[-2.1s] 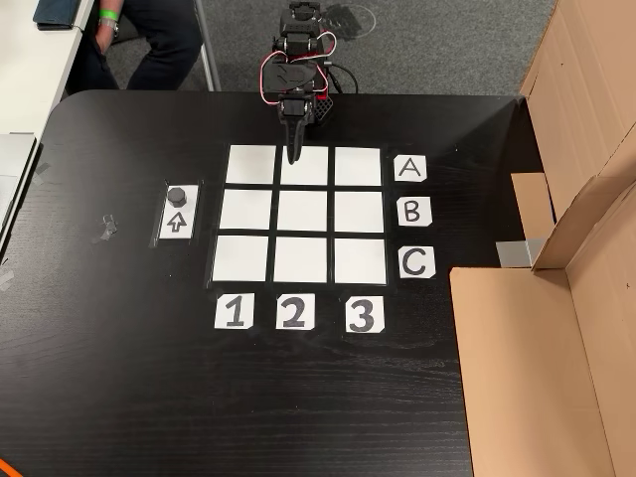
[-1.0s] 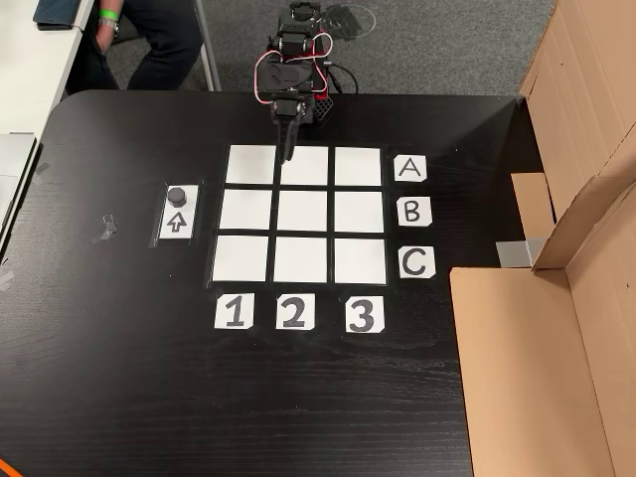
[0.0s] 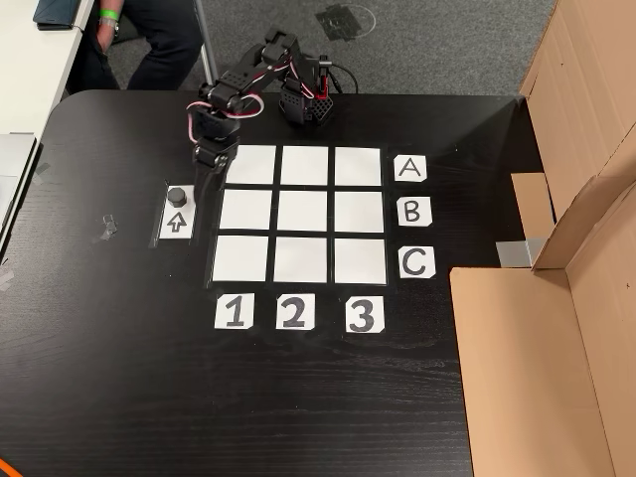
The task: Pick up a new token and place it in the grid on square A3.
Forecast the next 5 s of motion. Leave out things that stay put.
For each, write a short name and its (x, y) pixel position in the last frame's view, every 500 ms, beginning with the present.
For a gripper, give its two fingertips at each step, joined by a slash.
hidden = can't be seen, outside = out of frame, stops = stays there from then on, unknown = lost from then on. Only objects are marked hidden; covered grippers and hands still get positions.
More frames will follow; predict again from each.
black octagonal token: (176, 197) (176, 197) (176, 197) (176, 197) (176, 197) (176, 197) (176, 197) (176, 197) (178, 196) (180, 192) (206, 200)
gripper: (217, 193)/(202, 205) (198, 194)/(182, 207) (196, 191)/(179, 205) (191, 191)/(175, 205) (187, 190)/(170, 203) (186, 192)/(170, 206) (185, 192)/(172, 203) (185, 192)/(174, 201) (184, 192)/(174, 200) (187, 189)/(177, 197) (206, 198)/(199, 207)

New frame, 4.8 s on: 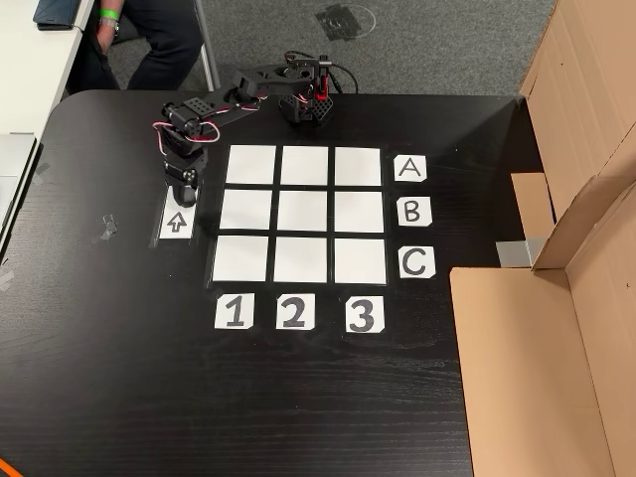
black octagonal token: (185, 196) (237, 207) (295, 200) (327, 183) (337, 171) (344, 166) (350, 164) (354, 165) (356, 163) stops
gripper: (193, 193)/(184, 202) (240, 202)/(235, 212) (295, 199)/(297, 211) (329, 178)/(336, 188) (323, 159)/(333, 166) (334, 157)/(346, 161) (344, 162)/(356, 166) (346, 162)/(358, 165) (348, 161)/(361, 163) (346, 159)/(363, 163) (345, 159)/(366, 164)

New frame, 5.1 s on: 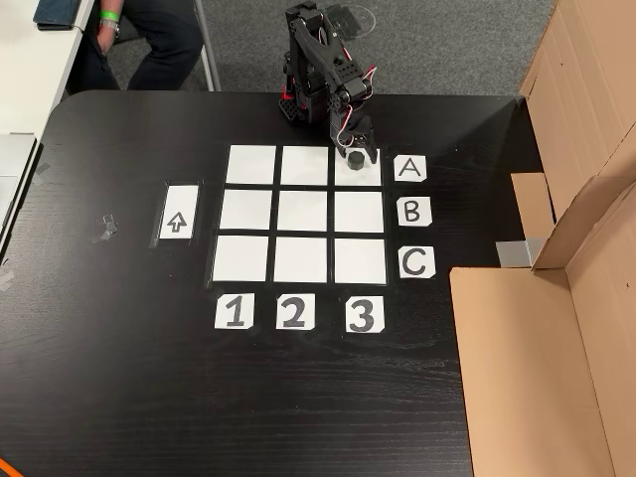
gripper: (345, 158)/(367, 163) (352, 150)/(374, 154) (372, 144)/(396, 144) (388, 138)/(410, 134) (398, 138)/(416, 133) (403, 140)/(417, 135) stops

